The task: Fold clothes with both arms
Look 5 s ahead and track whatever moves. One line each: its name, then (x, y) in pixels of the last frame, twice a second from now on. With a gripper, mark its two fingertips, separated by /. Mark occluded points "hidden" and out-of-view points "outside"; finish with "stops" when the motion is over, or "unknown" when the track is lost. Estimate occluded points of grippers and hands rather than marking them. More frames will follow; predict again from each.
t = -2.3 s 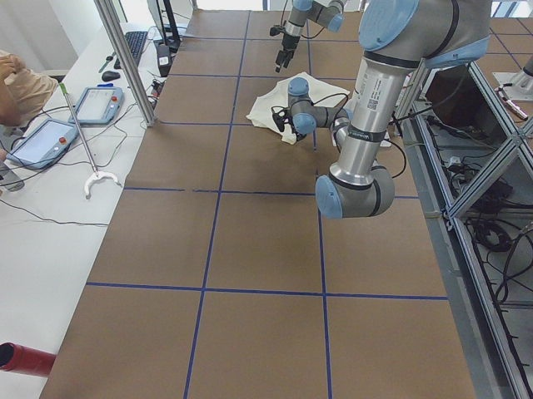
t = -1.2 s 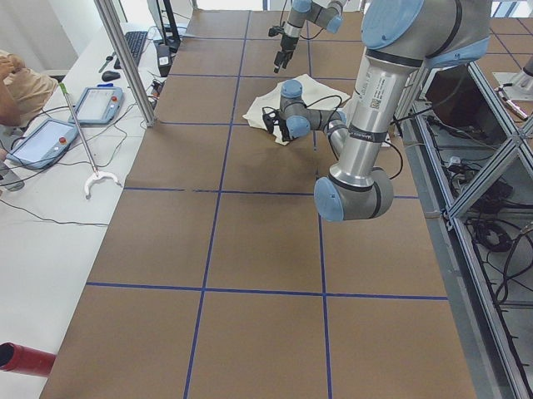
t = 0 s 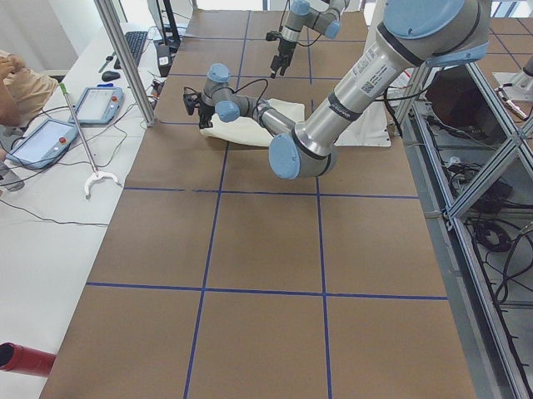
robot's left gripper: (201, 127)/(201, 126) (209, 131)/(207, 122) (210, 133)/(208, 123) (210, 133)/(208, 124) (210, 133)/(208, 124) (225, 129)/(222, 120) (278, 140)/(274, 130) (306, 145)/(301, 136) (310, 148)/(305, 140) (312, 150)/(307, 142) (311, 149)/(309, 145)
robot's right gripper: (272, 80)/(280, 77) (281, 100)/(289, 96) (288, 110)/(296, 104) (290, 110)/(296, 105) (293, 109)/(294, 108) (295, 103)/(295, 103) stops

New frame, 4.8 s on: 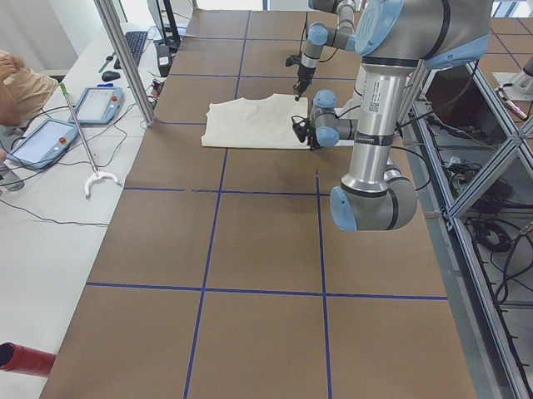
cream shirt: (257, 123) (257, 123) (267, 121) (277, 119) (275, 120) (268, 121) (263, 121) stops
robot's left gripper: (312, 151)/(308, 144) (309, 145)/(309, 145) (319, 129)/(318, 129) (326, 110)/(326, 110) (286, 111)/(286, 111) (260, 123)/(260, 123) (245, 132)/(245, 132) (239, 132)/(238, 129) (247, 138)/(246, 132) (255, 139)/(255, 139) (262, 137)/(262, 137)
robot's right gripper: (296, 101)/(296, 101) (296, 101)/(297, 101) (305, 98)/(305, 97) (312, 79)/(313, 79) (279, 79)/(279, 79) (257, 91)/(257, 91) (247, 103)/(247, 102) stops

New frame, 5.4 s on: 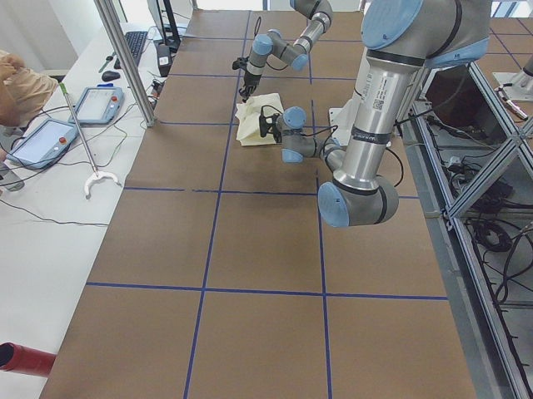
robot's left gripper: (272, 132)/(272, 132) (279, 130)/(279, 130) (292, 131)/(292, 131) (300, 134)/(300, 134) (300, 132)/(300, 132) (284, 122)/(284, 121) (277, 122)/(277, 122) (273, 123)/(272, 123) (271, 124)/(271, 124) (260, 124)/(260, 124) (242, 139)/(242, 139)
robot's right gripper: (244, 103)/(245, 102) (244, 103)/(245, 102) (244, 103)/(245, 102) (244, 103)/(245, 102) (237, 98)/(240, 96) (231, 91)/(240, 84) (246, 105)/(254, 97) (251, 110)/(257, 102) (251, 109)/(251, 108) (224, 110)/(224, 110) (215, 86)/(215, 86)

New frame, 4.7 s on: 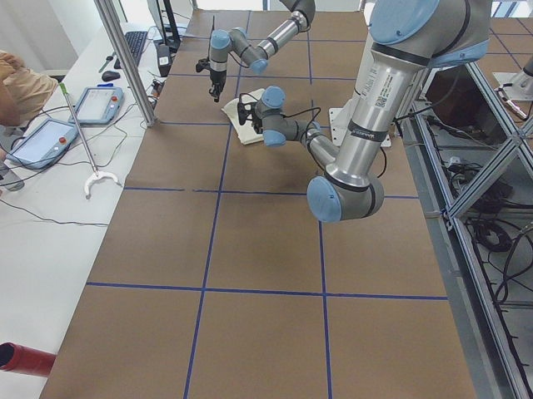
robot's left gripper: (254, 125)/(254, 125) (234, 151)/(234, 151) (207, 191)/(207, 191) (200, 239)/(202, 237) (211, 262)/(222, 240) (226, 270)/(236, 242) (226, 260)/(238, 233) (221, 268)/(233, 242) (218, 263)/(231, 238) (225, 253)/(239, 228) (225, 248)/(239, 223)
robot's right gripper: (217, 103)/(217, 103) (217, 74)/(217, 74) (228, 37)/(228, 37) (254, 21)/(255, 18) (259, 18)/(259, 12) (262, 13)/(261, 7) stops

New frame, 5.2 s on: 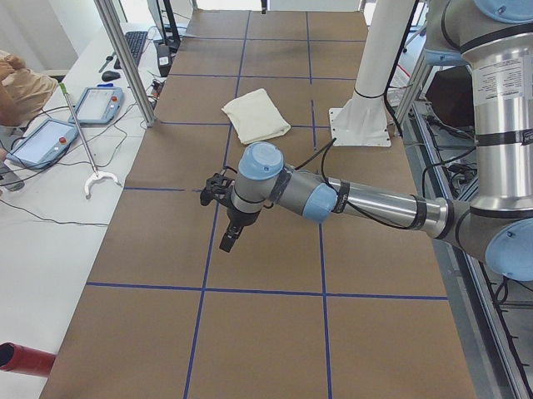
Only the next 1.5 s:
robot's left gripper: (226, 248)/(240, 223) (226, 244)/(241, 220) (228, 240)/(243, 216) (228, 224)/(245, 201)
robot's right gripper: (264, 15)/(264, 9) (262, 16)/(262, 9) (257, 22)/(257, 16) (253, 23)/(252, 17)

